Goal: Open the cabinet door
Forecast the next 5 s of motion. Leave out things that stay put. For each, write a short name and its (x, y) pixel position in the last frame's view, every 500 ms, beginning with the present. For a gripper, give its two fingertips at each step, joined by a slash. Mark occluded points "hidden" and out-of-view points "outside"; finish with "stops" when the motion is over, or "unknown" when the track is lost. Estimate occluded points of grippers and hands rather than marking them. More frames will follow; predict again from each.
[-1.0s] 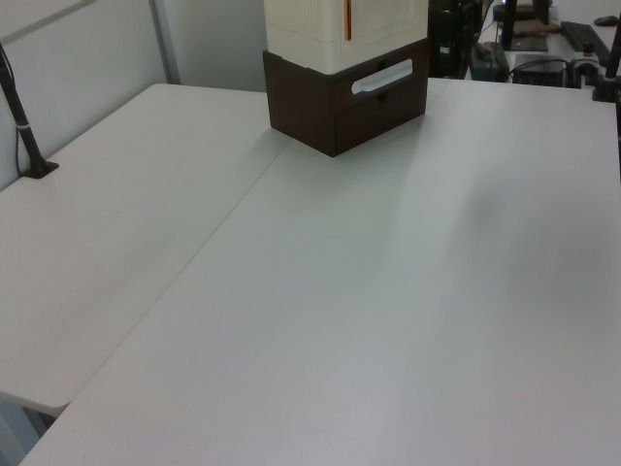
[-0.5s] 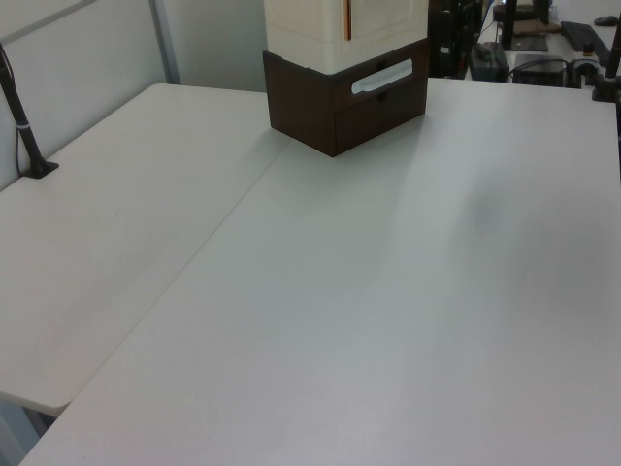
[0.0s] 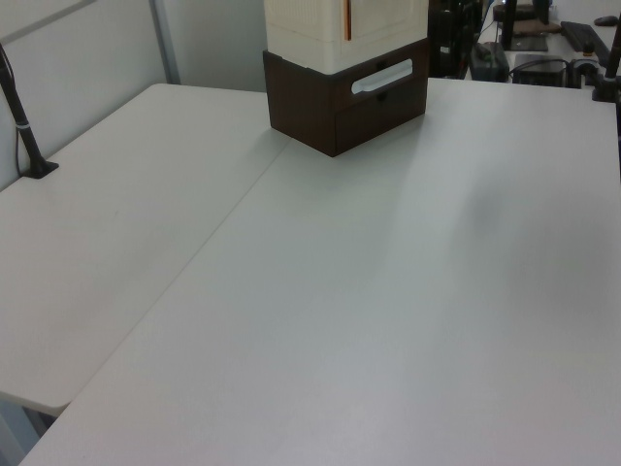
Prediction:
cream cabinet door with orange handle: (382, 17) (382, 17) (382, 17) (382, 17) (382, 17) (382, 17) (382, 17) (382, 17) (381, 17) (384, 19) (396, 23)
gripper: (465, 52)/(446, 64) (458, 49)/(439, 61) (433, 44)/(413, 56) (402, 33)/(377, 41) (397, 35)/(372, 43) (377, 13)/(352, 21) (365, 17)/(340, 25) (354, 19)/(340, 22) (347, 21)/(341, 22) (351, 22)/(345, 23) (395, 42)/(388, 44)

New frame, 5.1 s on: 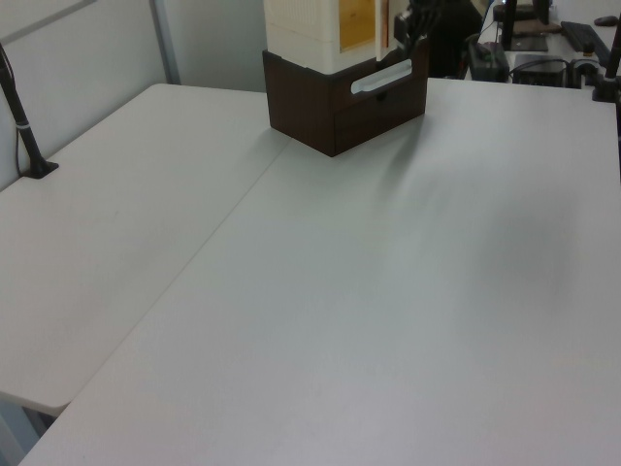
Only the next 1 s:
gripper: (403, 52)/(396, 54) (463, 59)/(446, 69) (481, 46)/(466, 55)

